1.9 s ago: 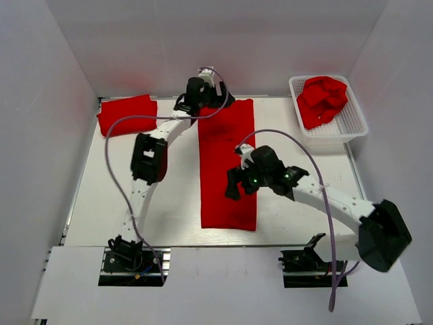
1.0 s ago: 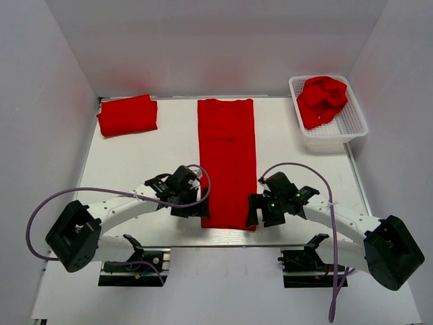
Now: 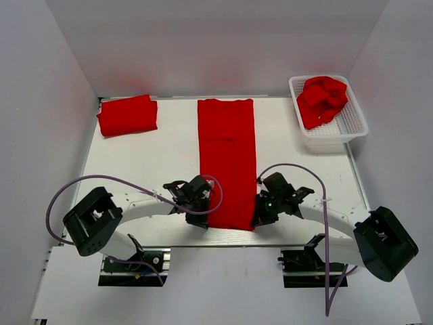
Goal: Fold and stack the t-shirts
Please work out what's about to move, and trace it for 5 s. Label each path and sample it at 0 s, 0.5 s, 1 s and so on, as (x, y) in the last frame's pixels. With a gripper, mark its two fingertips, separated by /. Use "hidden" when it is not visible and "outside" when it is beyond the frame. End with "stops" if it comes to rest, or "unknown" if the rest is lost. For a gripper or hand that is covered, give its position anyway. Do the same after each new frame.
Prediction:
red t-shirt: (227, 163) (227, 156) (226, 145) (225, 140) (225, 138) (225, 137) (225, 137) (225, 137) (225, 137) (224, 145) (230, 157)
robot's left gripper: (207, 227)/(207, 227) (209, 203)/(209, 203) (204, 169)/(204, 169) (203, 148)/(203, 148) (204, 144)/(204, 144) (189, 129)/(208, 124) (180, 140)/(199, 136) (185, 171)/(204, 170) (195, 170)/(201, 169) (201, 178)/(201, 178) (205, 181)/(205, 181)
robot's right gripper: (251, 225)/(251, 225) (245, 204)/(245, 204) (248, 170)/(248, 170) (250, 148)/(250, 148) (248, 144)/(248, 144) (241, 123)/(251, 127) (244, 139)/(260, 143) (241, 168)/(256, 172) (242, 169)/(250, 171) (250, 178)/(250, 178) (261, 186)/(261, 186)

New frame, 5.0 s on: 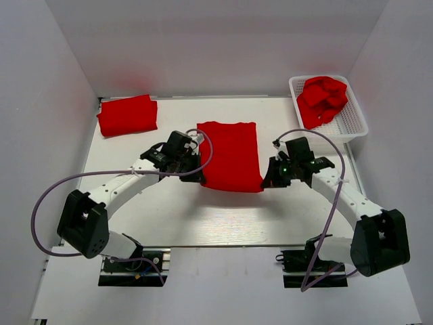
red t-shirt: (230, 157) (226, 144) (225, 140) (225, 138) (224, 137) (224, 137) (224, 137) (224, 136) (217, 134) (199, 128) (175, 112)
robot's left gripper: (205, 181)/(205, 181) (204, 139)/(204, 139) (199, 124)/(199, 124) (198, 119)/(198, 119) (191, 119)/(207, 115) (181, 115)/(199, 111) (192, 132)/(209, 132) (199, 132)/(211, 134) (205, 131)/(205, 131) (188, 115)/(188, 115) (168, 94)/(169, 94)
robot's right gripper: (261, 186)/(261, 186) (258, 147)/(258, 147) (257, 128)/(257, 128) (254, 121)/(254, 121) (245, 116)/(254, 120) (249, 105)/(264, 109) (248, 132)/(263, 135) (260, 126)/(277, 129) (275, 127)/(295, 130) (287, 127)/(308, 132) (287, 128)/(308, 133)

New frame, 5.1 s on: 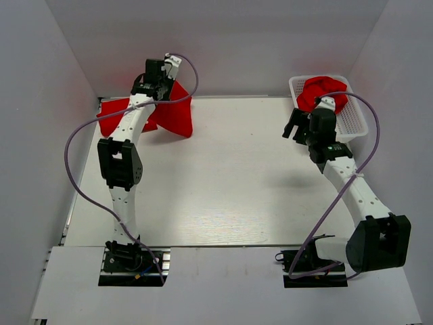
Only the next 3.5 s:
red t-shirt: (170, 109) (152, 102) (139, 104) (132, 111) (127, 114) stops
robot's left gripper: (165, 93)/(166, 93) (145, 82)/(146, 83) (127, 82)/(128, 83) (116, 95)/(117, 95) (94, 104)/(114, 106) (118, 107)/(138, 105) (183, 156)/(204, 159) (182, 155)/(204, 157)
robot's right gripper: (286, 127)/(307, 133) (286, 128)/(307, 134) (286, 130)/(307, 136) (282, 127)/(303, 134) (279, 128)/(299, 135) (276, 133)/(295, 138) (264, 161)/(282, 166) (263, 159)/(280, 163)

